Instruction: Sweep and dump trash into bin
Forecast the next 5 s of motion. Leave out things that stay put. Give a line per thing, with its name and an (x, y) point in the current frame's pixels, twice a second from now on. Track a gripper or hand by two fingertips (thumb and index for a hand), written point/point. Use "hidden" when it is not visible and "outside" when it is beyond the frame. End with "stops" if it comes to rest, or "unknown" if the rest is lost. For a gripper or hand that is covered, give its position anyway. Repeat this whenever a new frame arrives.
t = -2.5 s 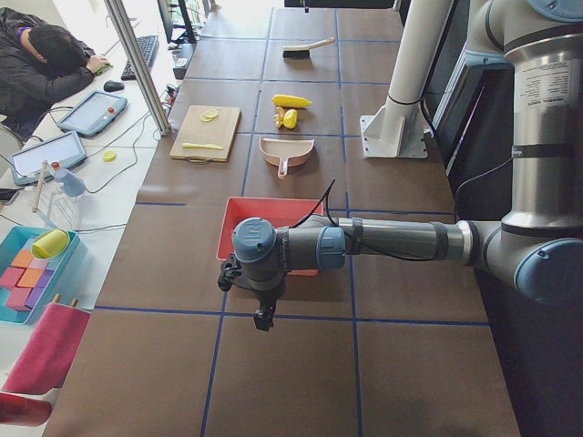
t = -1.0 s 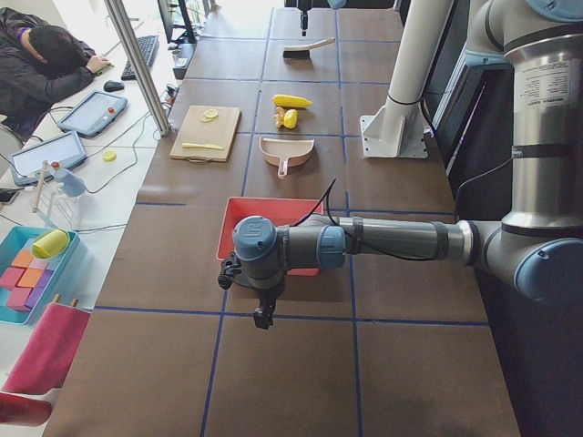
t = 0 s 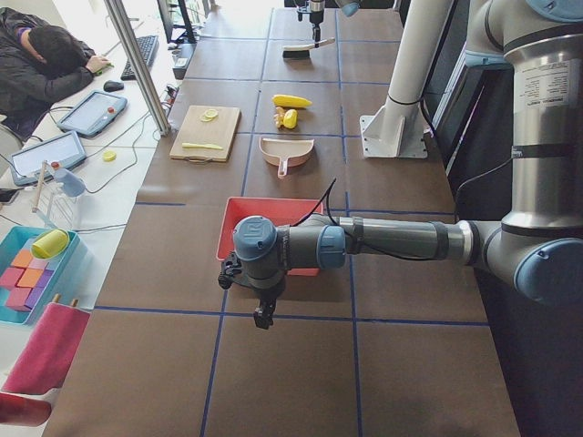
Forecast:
robot's left gripper: (270, 322)/(281, 291) (270, 322)/(281, 291) (270, 322)/(281, 291) (267, 319)/(279, 288) (247, 303)/(262, 274) (234, 292)/(252, 265) (220, 264)/(243, 243) (220, 219)/(246, 207) (232, 175)/(258, 169) (253, 153)/(278, 151) (272, 148)/(295, 146)

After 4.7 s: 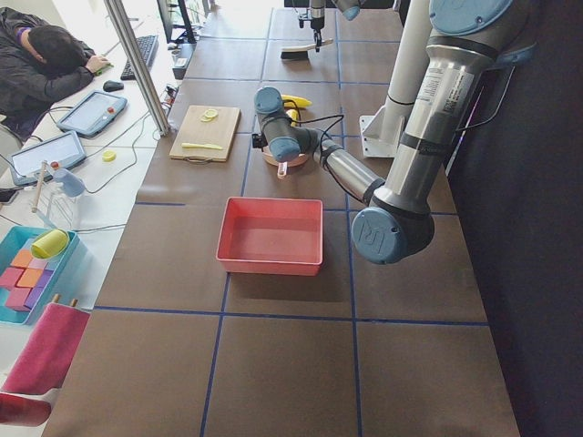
beige dustpan: (286, 154) (286, 154) (286, 154) (286, 154) (286, 154) (286, 154) (285, 152) (284, 149) (280, 146) (272, 145) (277, 145)
hand on the right: (105, 61)/(111, 66) (105, 61)/(111, 66) (105, 61)/(111, 66) (105, 61)/(111, 66) (105, 61)/(111, 66) (105, 61)/(111, 66) (105, 61)/(111, 66) (105, 61)/(111, 66) (105, 61)/(111, 66) (104, 60)/(110, 66) (95, 53)/(100, 59)
robot's left gripper: (263, 151)/(287, 149) (274, 148)/(297, 147) (271, 156)/(293, 156) (271, 165)/(293, 164) (274, 168)/(296, 168) (274, 173)/(296, 172) (277, 175)/(294, 175) (281, 174)/(289, 174) (272, 166)/(280, 167) (267, 167)/(275, 167) (273, 167)/(280, 166)

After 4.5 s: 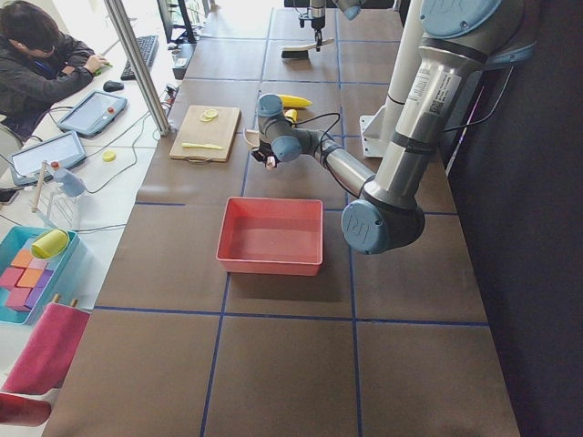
beige brush with black bristles: (303, 50) (303, 50) (303, 50) (302, 51) (300, 52) (297, 58) (295, 69) (298, 79) (300, 89) (301, 98) (300, 103)
hand on the right: (104, 60)/(110, 66) (94, 53)/(99, 58) (88, 49)/(93, 54) (89, 50)/(94, 55) (90, 51)/(96, 56) (92, 52)/(99, 58) (95, 54)/(101, 60) (97, 56)/(103, 61) (99, 57)/(105, 61) (102, 56)/(108, 61) (105, 55)/(112, 59)
robot's right gripper: (318, 55)/(318, 53) (318, 55)/(318, 53) (318, 55)/(318, 53) (318, 56)/(317, 53) (317, 56)/(317, 54) (311, 66)/(311, 64) (308, 78)/(308, 76) (313, 93)/(313, 90) (318, 102)/(318, 100) (319, 107)/(319, 104) (317, 112)/(318, 109)

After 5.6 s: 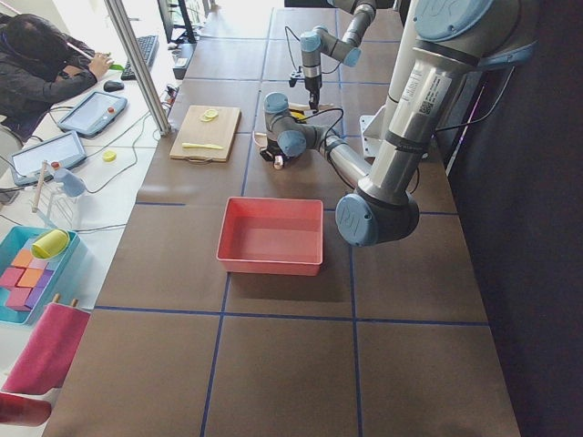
beige brush with black bristles: (298, 110) (298, 112) (299, 114) (299, 115) (299, 117) (298, 120) (297, 122) stops
yellow corn cob: (286, 116) (284, 118) (282, 120) (281, 121) (281, 123) (279, 126) (277, 129) (276, 131) stops
robot's right gripper: (315, 118)/(316, 115) (316, 119)/(317, 116) (316, 120)/(317, 118) (315, 123)/(316, 120) (316, 124)/(317, 121) (316, 125)/(317, 122) (313, 130)/(314, 127) (312, 132)/(313, 130) stops

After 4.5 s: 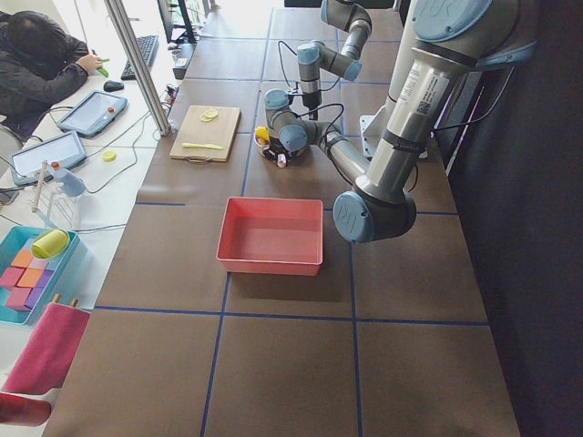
beige brush with black bristles: (296, 128) (297, 127) (298, 125) (299, 121) (299, 116) (302, 107) stops
beige dustpan: (281, 146) (281, 146) (281, 146) (282, 145) (282, 145) (282, 145) (282, 141) (276, 136) (267, 130) (257, 123) (249, 138)
yellow corn cob: (275, 134) (275, 134) (275, 134) (275, 134) (275, 134) (275, 134) (276, 130) (269, 124) (260, 117) (250, 110) hidden
tan ginger root: (268, 142) (268, 142) (268, 142) (268, 142) (269, 142) (269, 142) (269, 139) (263, 133) (254, 126) (245, 120) hidden
robot's left gripper: (279, 166)/(286, 166) (279, 166)/(286, 166) (279, 166)/(287, 166) (279, 166)/(287, 166) (280, 166)/(287, 165) (280, 166)/(287, 165) (280, 165)/(287, 165) (281, 155)/(289, 155) (277, 151)/(285, 150) (261, 151)/(269, 150) (242, 159)/(251, 159)
robot's right gripper: (314, 136)/(315, 134) (315, 135)/(315, 133) (316, 134)/(316, 131) (317, 131)/(318, 128) (316, 125)/(317, 123) (320, 114)/(320, 111) stops

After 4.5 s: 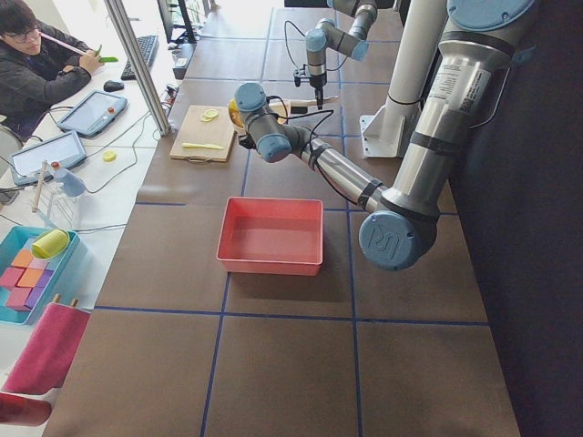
beige dustpan: (257, 123) (248, 139) (240, 156) (234, 174) (239, 196) (244, 218) (245, 231) (245, 234) (249, 239) (254, 245) (257, 245)
yellow corn cob: (250, 109) hidden hidden hidden hidden hidden hidden hidden hidden hidden (265, 221)
yellow toy potato: (274, 119) hidden hidden hidden hidden (256, 228) (258, 228) (262, 229) (273, 229) (285, 228) (295, 228)
tan ginger root: (244, 119) hidden hidden hidden hidden hidden hidden hidden hidden hidden (271, 233)
robot's left gripper: (259, 151)/(268, 150) (241, 160)/(250, 160) (228, 177)/(238, 179) (226, 209)/(236, 212) (232, 241)/(242, 243) (234, 253)/(245, 255) (232, 258)/(243, 260) (226, 259)/(237, 262) (223, 268)/(233, 272) stops

